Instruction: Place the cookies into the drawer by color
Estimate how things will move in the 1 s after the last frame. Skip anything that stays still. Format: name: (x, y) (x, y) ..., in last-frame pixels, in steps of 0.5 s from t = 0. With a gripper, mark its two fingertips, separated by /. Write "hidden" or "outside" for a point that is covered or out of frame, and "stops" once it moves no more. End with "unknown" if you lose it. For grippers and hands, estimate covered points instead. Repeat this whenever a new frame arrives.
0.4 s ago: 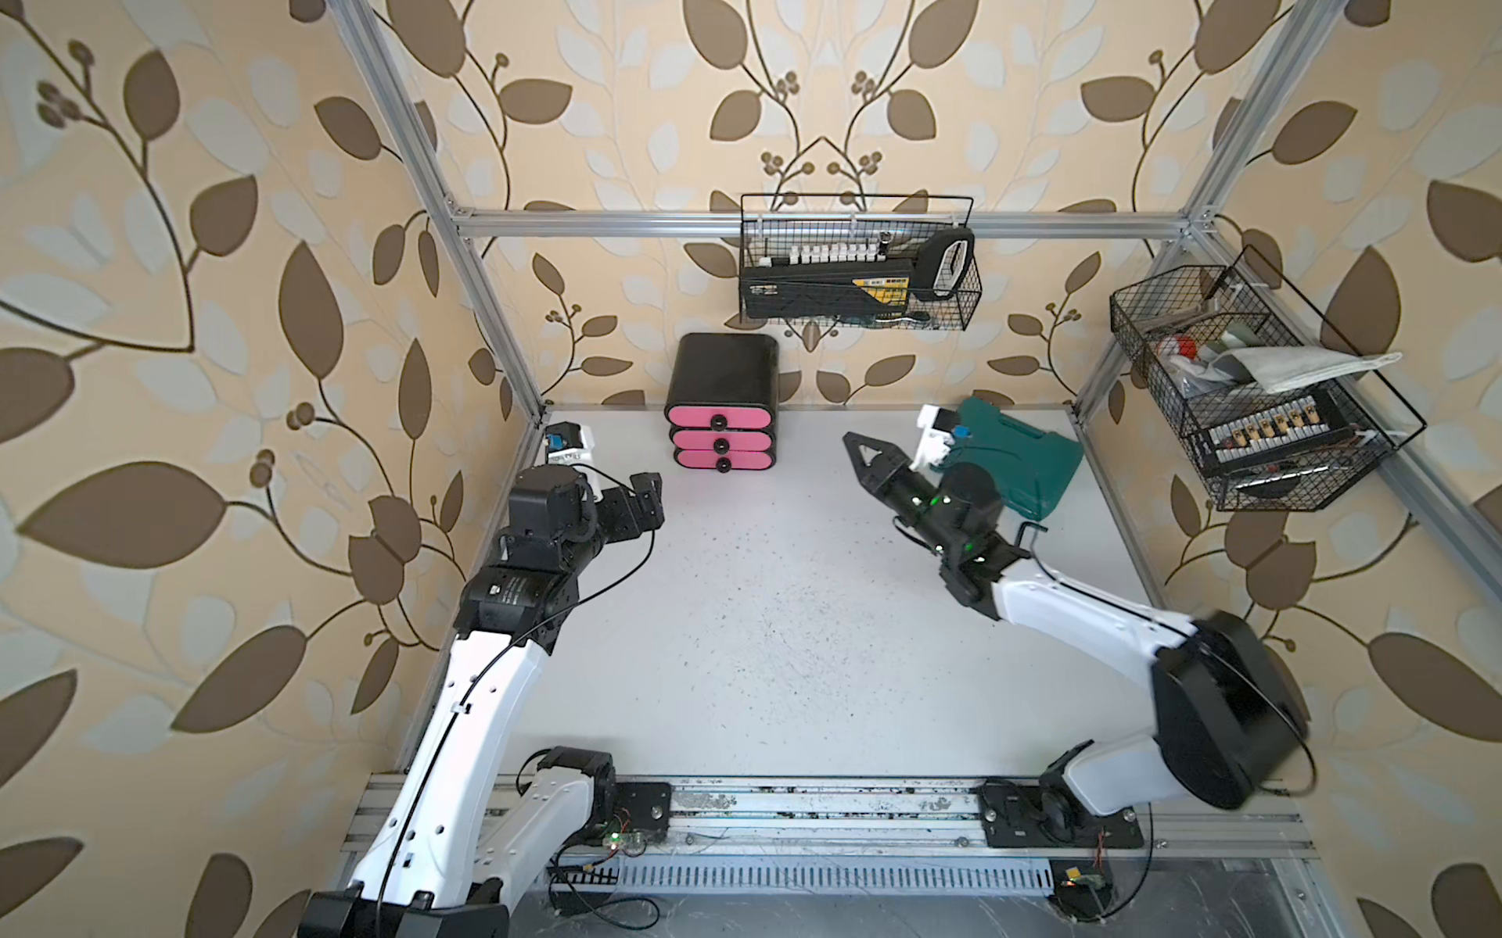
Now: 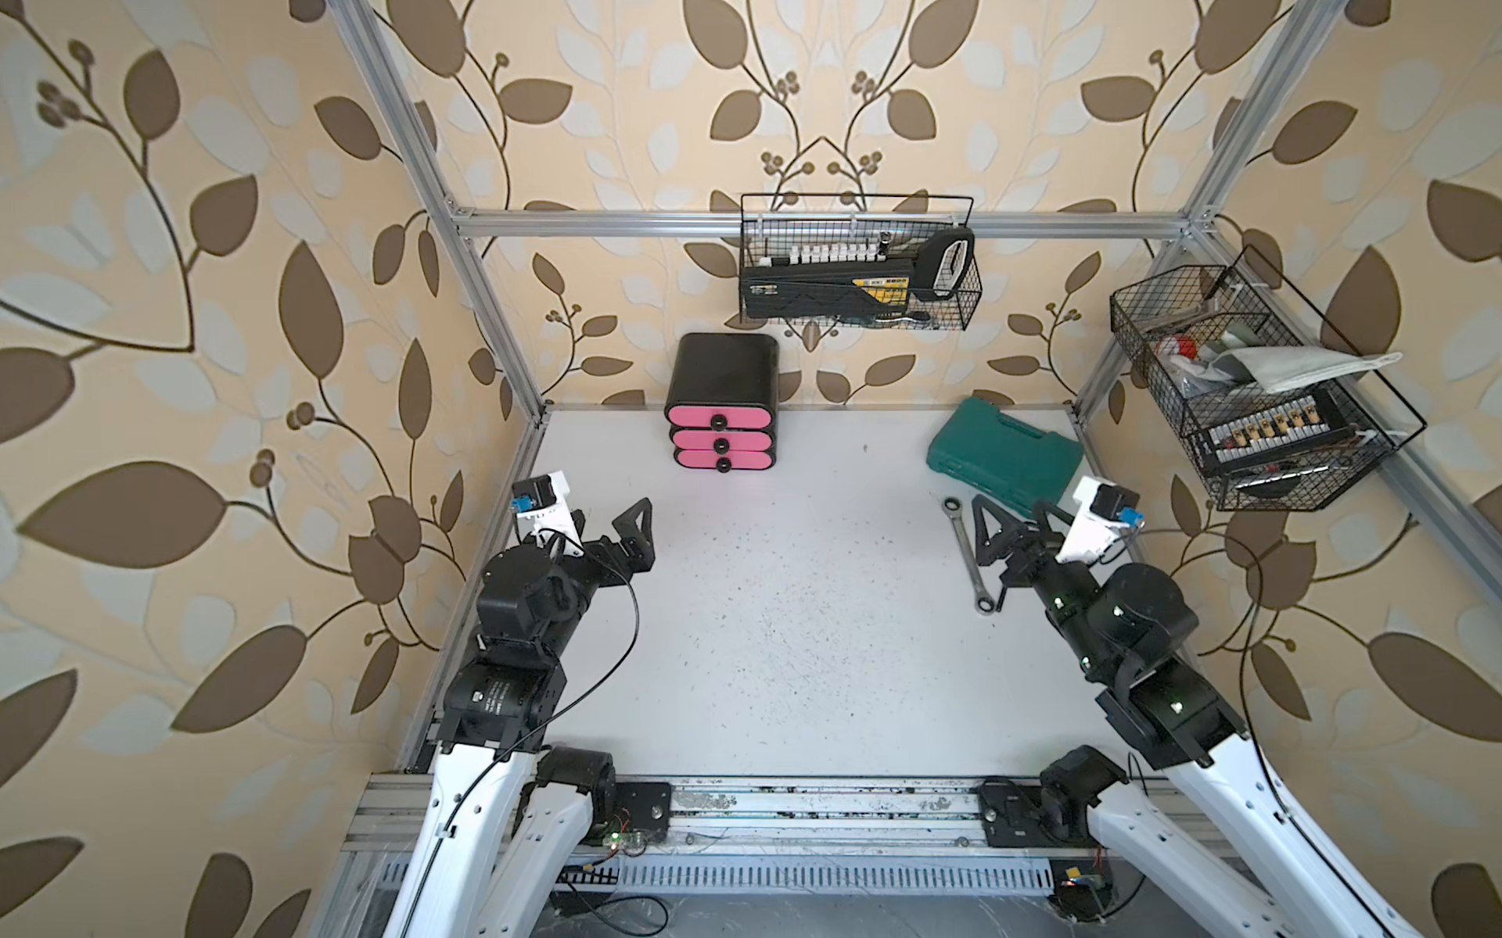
robot's left gripper: (585, 512)/(648, 502) (582, 561)/(644, 550) (583, 560)/(641, 555)
robot's right gripper: (975, 498)/(1031, 503) (1010, 571)/(1083, 582) (981, 548)/(1041, 553)

